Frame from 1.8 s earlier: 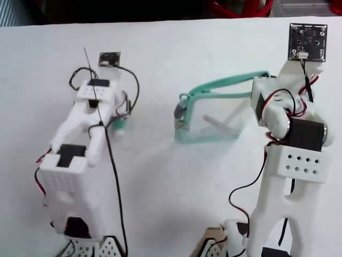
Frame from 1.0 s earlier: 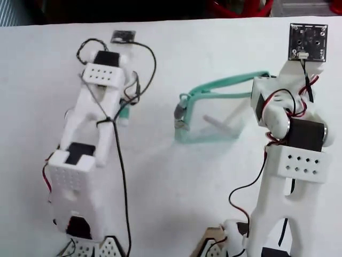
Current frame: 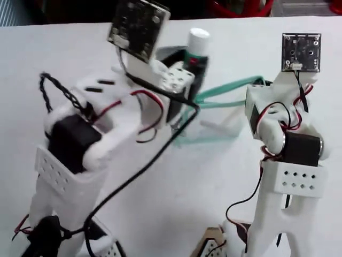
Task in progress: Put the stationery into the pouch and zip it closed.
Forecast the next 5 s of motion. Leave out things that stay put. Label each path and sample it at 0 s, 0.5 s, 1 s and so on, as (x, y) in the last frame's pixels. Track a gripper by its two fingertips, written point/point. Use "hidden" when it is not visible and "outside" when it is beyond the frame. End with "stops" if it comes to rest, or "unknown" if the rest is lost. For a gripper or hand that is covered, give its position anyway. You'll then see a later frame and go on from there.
green and white glue stick: (196, 56) (223, 78) (230, 77) (234, 77) hidden (216, 125) stops
pastel pink and blue pen: hidden (104, 112) (104, 112) (104, 112) (104, 112) (104, 112) (104, 112) (104, 112) hidden hidden (159, 51)
left gripper: (187, 48)/(207, 56) (218, 64)/(238, 74) (226, 65)/(244, 74) (230, 67)/(247, 77) (228, 74)/(248, 88) (123, 33)/(150, 39) (95, 82)/(122, 85) (92, 99)/(115, 99) (96, 100)/(106, 100) (107, 73)/(116, 74) (144, 54)/(155, 57)

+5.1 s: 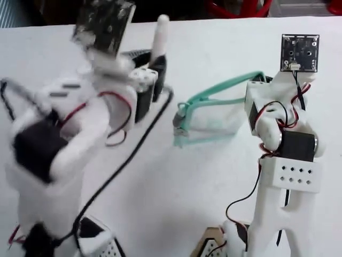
pastel pink and blue pen: (159, 51) (201, 35) (214, 39) (222, 51) (228, 69) hidden hidden hidden hidden hidden hidden
left gripper: (153, 50)/(165, 55) (196, 32)/(210, 37) (209, 34)/(223, 39) (218, 46)/(230, 51) (224, 65)/(234, 70) (195, 64)/(214, 73) (155, 94)/(179, 107) (155, 112)/(179, 129) (164, 112)/(188, 128) (171, 108)/(185, 119) (180, 101)/(188, 107)

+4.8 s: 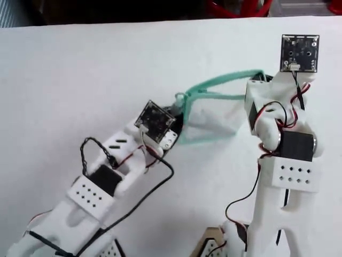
mesh pouch with teal zipper: (218, 107) (219, 107) (219, 108) (221, 108) (224, 108) (226, 110) (221, 110) stops
left gripper: (175, 107)/(183, 113) (188, 92)/(197, 99) (201, 78)/(210, 85) (222, 86)/(231, 93) (245, 100)/(252, 106) (243, 106)/(250, 114) (223, 106)/(235, 140) (172, 87)/(189, 115) (173, 112)/(201, 144) (183, 114)/(204, 134) (199, 124)/(208, 131)

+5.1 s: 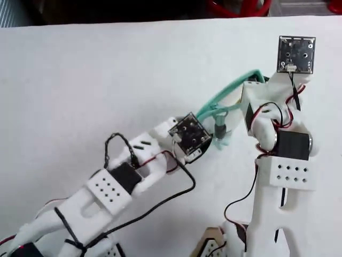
mesh pouch with teal zipper: (222, 110) (219, 111) (215, 111) (205, 104) stops
left gripper: (202, 126)/(208, 131) (193, 129)/(199, 134) (188, 127)/(195, 133) (183, 118)/(189, 123) (183, 118)/(189, 123) (183, 118)/(189, 123) (183, 118)/(189, 123) (183, 118)/(189, 123) (183, 116)/(189, 120) stops
right gripper: (257, 76)/(264, 77) (250, 77)/(257, 77) (243, 76)/(255, 76) (231, 74)/(268, 69) (208, 98)/(242, 88) (185, 122)/(215, 107) (192, 114)/(201, 109) (217, 100)/(227, 96) (220, 82)/(228, 77) (234, 68)/(245, 62) (222, 90)/(248, 82)

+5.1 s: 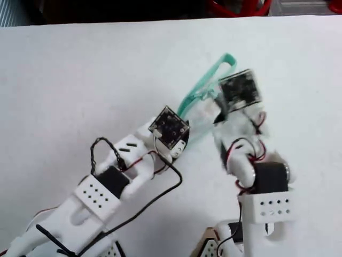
mesh pouch with teal zipper: (204, 103) (204, 103) (204, 103) (203, 102) (201, 101) (204, 103) (207, 107) (209, 107) (202, 110) (199, 111) (198, 111)
left gripper: (181, 116)/(188, 120) (181, 116)/(188, 120) (181, 116)/(188, 120) (181, 116)/(187, 120) (178, 115)/(185, 119) (181, 116)/(188, 120) (182, 115)/(201, 128) (191, 110)/(207, 121) (182, 111)/(192, 115) (176, 111)/(187, 114) (174, 112)/(185, 114)
right gripper: (218, 96)/(248, 87) (210, 134)/(249, 117) (207, 129)/(244, 114) (204, 106)/(231, 100) (193, 105)/(208, 100) (215, 101)/(226, 97) (217, 101)/(229, 98) (217, 103)/(229, 101) (237, 93)/(250, 90) (270, 59)/(298, 60) (265, 58)/(297, 59)

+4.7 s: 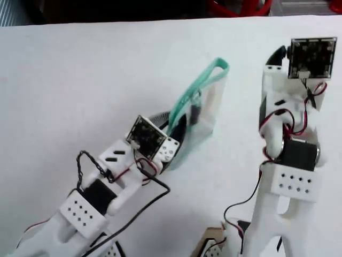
right gripper: (284, 46)/(316, 48) (253, 67)/(284, 65) (223, 88)/(253, 83) (193, 106)/(223, 95) (200, 94)/(223, 83) (212, 79)/(225, 70) (223, 68)/(233, 59) (234, 60)/(244, 51) (249, 50)/(258, 43) (258, 41)/(268, 34) (266, 43)/(286, 37)

